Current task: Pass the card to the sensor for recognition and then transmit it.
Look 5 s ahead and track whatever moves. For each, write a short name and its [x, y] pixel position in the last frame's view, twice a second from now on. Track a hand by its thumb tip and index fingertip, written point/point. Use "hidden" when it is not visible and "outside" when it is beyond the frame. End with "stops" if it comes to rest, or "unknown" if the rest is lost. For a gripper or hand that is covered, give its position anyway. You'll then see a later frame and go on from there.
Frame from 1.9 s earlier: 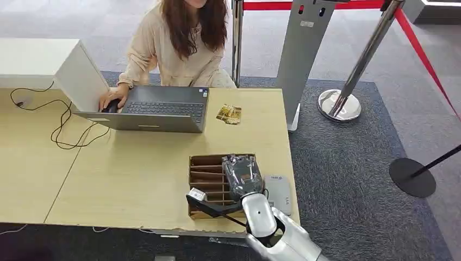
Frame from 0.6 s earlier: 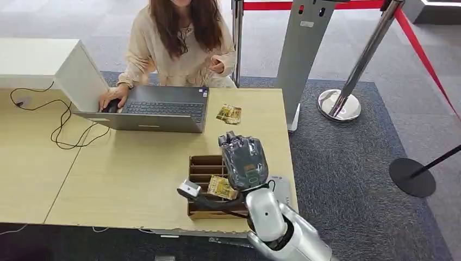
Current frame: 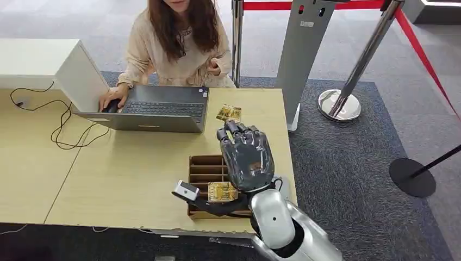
robot hand: [224, 149]/[219, 132] [234, 170]/[223, 135] [254, 193]/[254, 172] [248, 211]/[249, 174] [241, 218]/[242, 184] [235, 217]/[234, 186] [228, 215]/[224, 184] [226, 216]/[223, 187] stops
human hand on the right: [210, 63]/[207, 69] [195, 15]/[187, 10] [193, 9]/[186, 5] [182, 55]/[180, 60] outside outside outside outside outside outside outside

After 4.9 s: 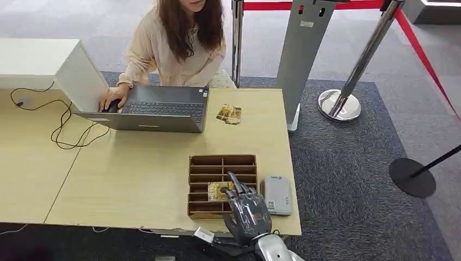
yellow printed card: [223, 191] [223, 191] [223, 191] [223, 191] [223, 191] [222, 194] [220, 205] [228, 202] [235, 198] [239, 195] [238, 187]
robot hand: [226, 216]/[222, 190] [228, 215]/[224, 190] [229, 213]/[225, 190] [230, 211]/[227, 190] [233, 209]/[230, 191] [235, 207]/[233, 193] [237, 202]/[235, 193] [238, 202]/[237, 192] [239, 201]/[240, 190] [238, 198]/[238, 187] [237, 189]/[238, 180]
human hand on the right: outside outside outside outside outside outside outside outside [189, 65]/[188, 71] [219, 63]/[221, 68] [250, 130]/[247, 139]

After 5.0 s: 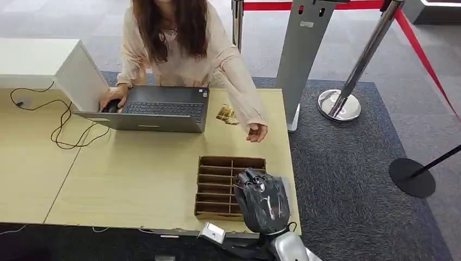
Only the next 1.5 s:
yellow printed card: [238, 187] [244, 149] hidden hidden
robot hand: [237, 189]/[238, 180] [241, 150]/[242, 139] [242, 112]/[243, 102] [235, 97]/[235, 83]
human hand on the right: [250, 130]/[247, 139] [233, 127]/[237, 136] outside outside

